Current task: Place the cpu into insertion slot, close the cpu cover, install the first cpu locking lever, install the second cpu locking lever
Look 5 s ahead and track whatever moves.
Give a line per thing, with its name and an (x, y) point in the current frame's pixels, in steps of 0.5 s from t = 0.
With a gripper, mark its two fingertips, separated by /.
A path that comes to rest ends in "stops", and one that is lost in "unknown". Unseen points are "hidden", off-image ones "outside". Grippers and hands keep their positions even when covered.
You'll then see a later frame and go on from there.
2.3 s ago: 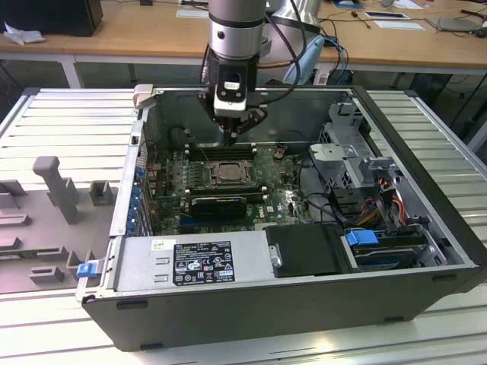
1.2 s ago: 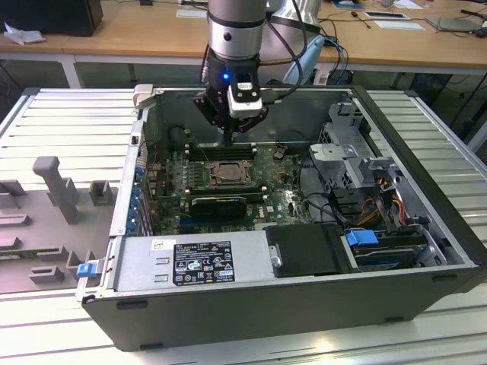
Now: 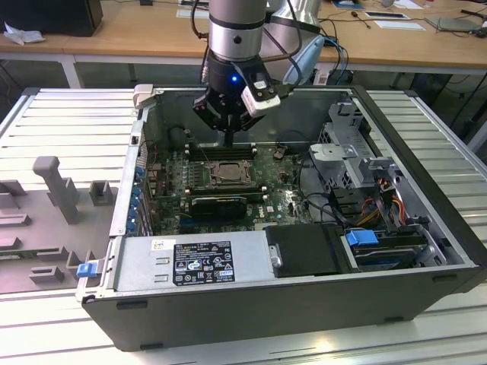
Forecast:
first metal CPU locking lever: (205, 154) (205, 154) (205, 154) (205, 154) (205, 154) (205, 154) (205, 154) (206, 153) (209, 153) (220, 154) (226, 154)
gripper: (228, 156)/(228, 156) (228, 156)/(228, 156) (220, 157)/(220, 157) (204, 159)/(204, 159) (193, 160)/(193, 160) (188, 159)/(188, 159) (187, 155)/(187, 155) (196, 154)/(196, 154) (205, 154)/(204, 154) stops

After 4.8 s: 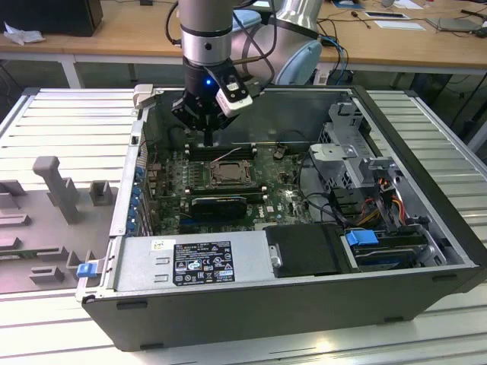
gripper: (208, 154)/(207, 154) (208, 154)/(208, 154) (209, 154)/(209, 154) (209, 152)/(209, 152) (209, 152)/(209, 152) (212, 156)/(211, 156) (220, 158)/(219, 158) (223, 159)/(223, 159) stops

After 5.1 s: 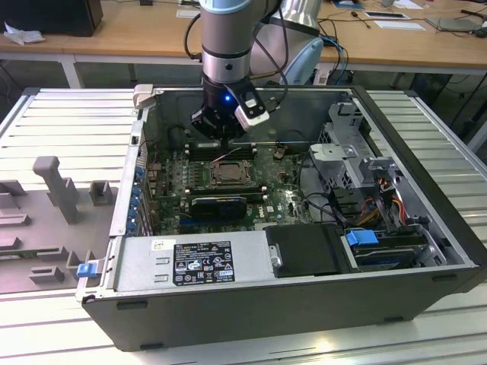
gripper: (224, 160)/(223, 160) (227, 159)/(227, 159) (233, 161)/(233, 161) (235, 162)/(234, 162) (236, 164)/(235, 164) (236, 166)/(235, 166) (236, 167)/(235, 167) (236, 168)/(236, 168) (236, 166)/(235, 166) (236, 161)/(236, 161) (236, 162)/(236, 162)

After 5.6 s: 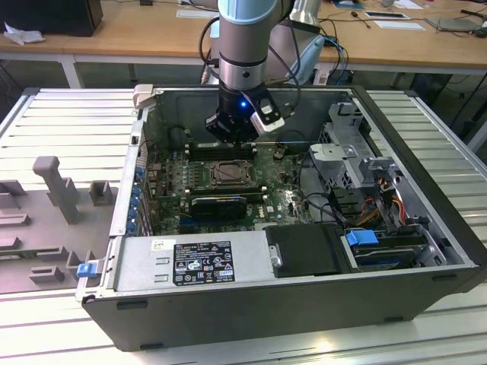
gripper: (236, 162)/(236, 162) (237, 164)/(236, 164) (237, 163)/(237, 163) (238, 159)/(237, 159) (239, 175)/(239, 176) (241, 182)/(241, 182) (237, 188)/(236, 188) (227, 191)/(226, 191) (218, 196)/(218, 196) (215, 198)/(215, 198) (212, 197)/(212, 197)

